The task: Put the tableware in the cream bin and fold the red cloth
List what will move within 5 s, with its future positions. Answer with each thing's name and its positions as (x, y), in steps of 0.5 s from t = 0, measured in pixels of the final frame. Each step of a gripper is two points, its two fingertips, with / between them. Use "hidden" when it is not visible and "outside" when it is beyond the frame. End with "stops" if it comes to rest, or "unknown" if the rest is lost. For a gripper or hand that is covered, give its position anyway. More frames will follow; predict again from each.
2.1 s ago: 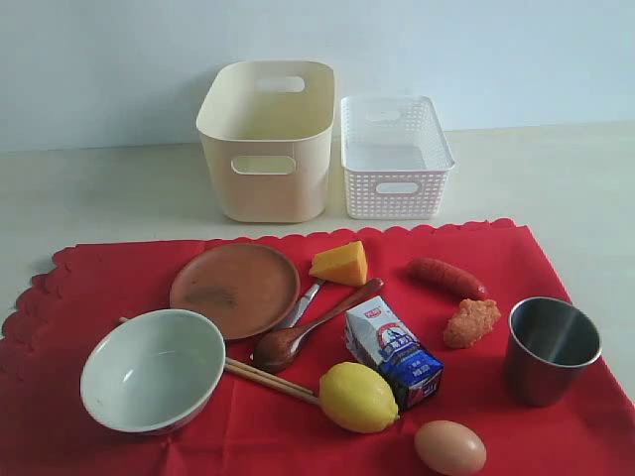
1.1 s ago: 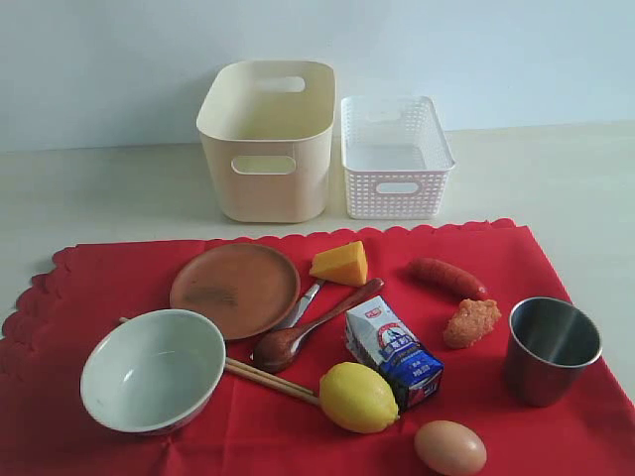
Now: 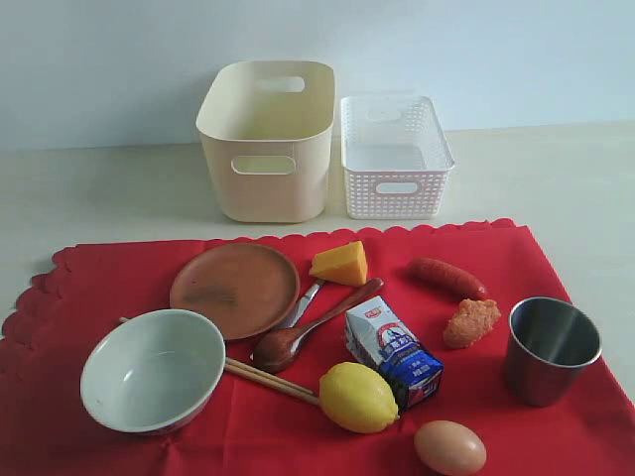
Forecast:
yellow cheese wedge: (340, 264) (340, 264) (340, 264) (340, 264) (340, 264) (340, 264) (340, 264) (341, 259) (343, 233) (345, 207) (358, 178)
robot's right gripper: outside outside (591, 196)/(592, 195) (447, 198)/(467, 183) (383, 254)/(409, 205) (354, 261)/(377, 216) (343, 265)/(364, 225) (338, 279)/(356, 243) (342, 272)/(352, 251) (342, 228)/(353, 207) (345, 143)/(358, 119)

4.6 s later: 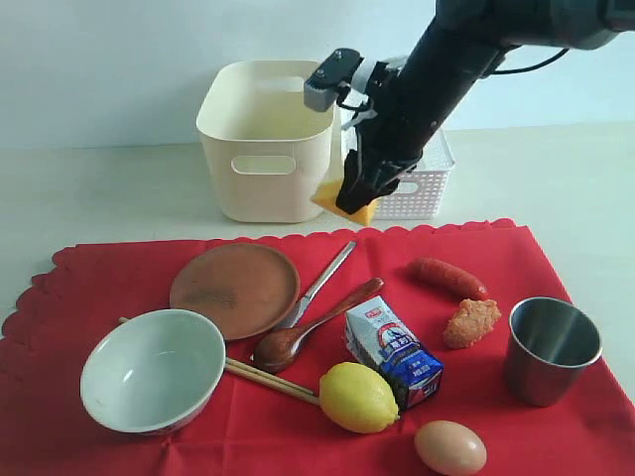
yellow cheese wedge: (345, 201) (361, 173) (377, 144) (390, 126) (391, 149) (392, 172) (393, 185) stops
robot's right gripper: (342, 212)/(354, 190) (346, 128)/(361, 103) (380, 92)/(403, 77) (373, 125)/(397, 115) (373, 161)/(395, 151) (375, 168)/(399, 157) (382, 118)/(414, 103) (399, 91)/(437, 79) (460, 144)/(505, 127) (456, 235)/(493, 215) (433, 270)/(463, 249)

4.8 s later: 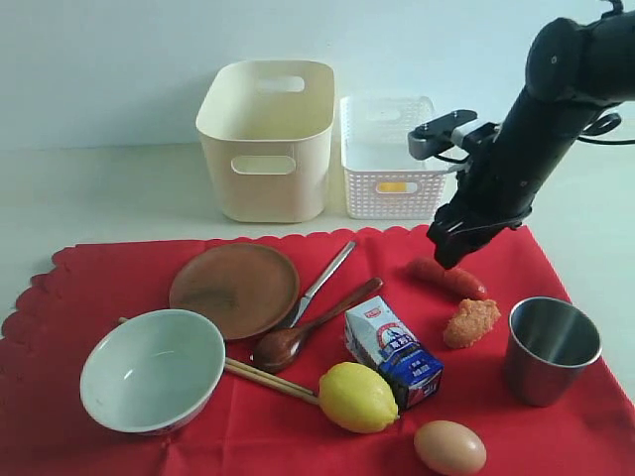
red sausage: (447, 278) (449, 279) (445, 269) (445, 202) (420, 93) (401, 96) (396, 123) (402, 143) (406, 154) (414, 159) (419, 162)
robot's right gripper: (439, 263)/(471, 242) (432, 285)/(460, 264) (435, 282)/(453, 269) (435, 216)/(456, 203) (406, 95)/(431, 86) (376, 84)/(399, 77) (390, 145)/(410, 137) (395, 150)/(414, 141) (395, 160)/(414, 151) (391, 146)/(419, 135) (400, 126)/(430, 116)

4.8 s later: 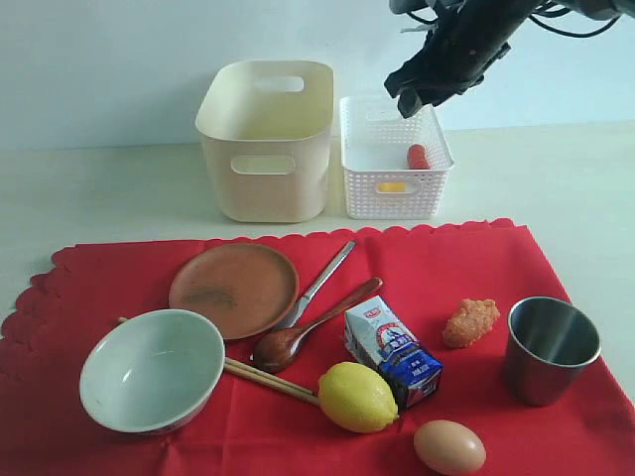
blue and white milk carton: (393, 352) (393, 352) (393, 352) (393, 352) (393, 352) (393, 352) (393, 352) (391, 345) (387, 333) (379, 287) (385, 211)
robot's right gripper: (401, 114)/(431, 103) (401, 131)/(431, 122) (412, 170)/(438, 164) (438, 205)/(464, 201) (439, 225)/(464, 218) (375, 321)/(398, 299) (361, 340)/(397, 310) (339, 342)/(392, 310) (344, 344)/(384, 320) (330, 277)/(372, 254) (335, 174)/(381, 156)

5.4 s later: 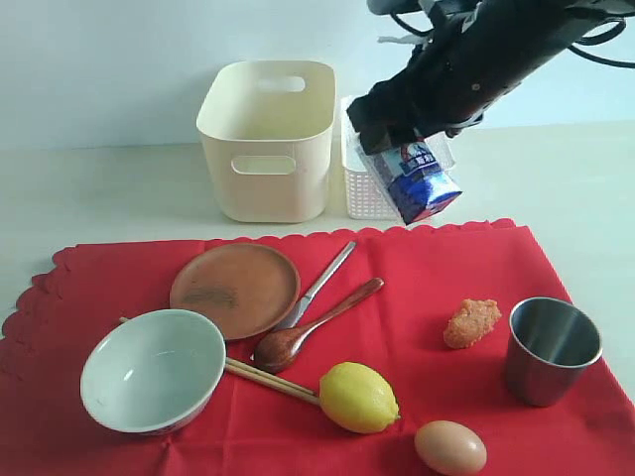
blue and white milk carton: (407, 172) (403, 139) (399, 106) (395, 73) (403, 107) (397, 134) (386, 149) (378, 152) stops
robot's right gripper: (363, 146)/(408, 134) (378, 61)/(419, 61) (384, 22)/(421, 24) (370, 45)/(403, 44) (381, 91)/(412, 82) (366, 115)/(395, 104) (364, 121)/(396, 109) (355, 86)/(395, 72) (390, 101)/(431, 85) (416, 144)/(460, 133) (450, 181)/(500, 166)

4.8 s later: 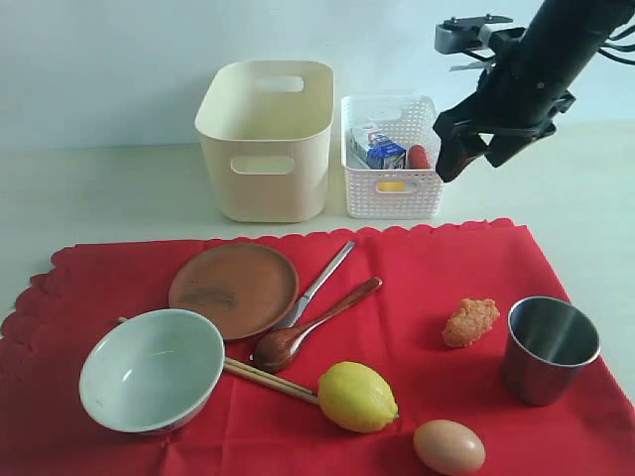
yellow lemon: (358, 398) (358, 398) (358, 398) (358, 398) (363, 375) (368, 353) (390, 212) (398, 115) (393, 119) (386, 143) (382, 155)
robot's right gripper: (438, 173)/(486, 160) (419, 204)/(468, 182) (349, 329)/(385, 280) (333, 408)/(365, 352) (336, 433)/(366, 385) (347, 416)/(375, 369) (337, 232)/(380, 193) (371, 111)/(420, 100) (363, 89)/(403, 86) (365, 146)/(400, 141) (362, 153)/(396, 148)

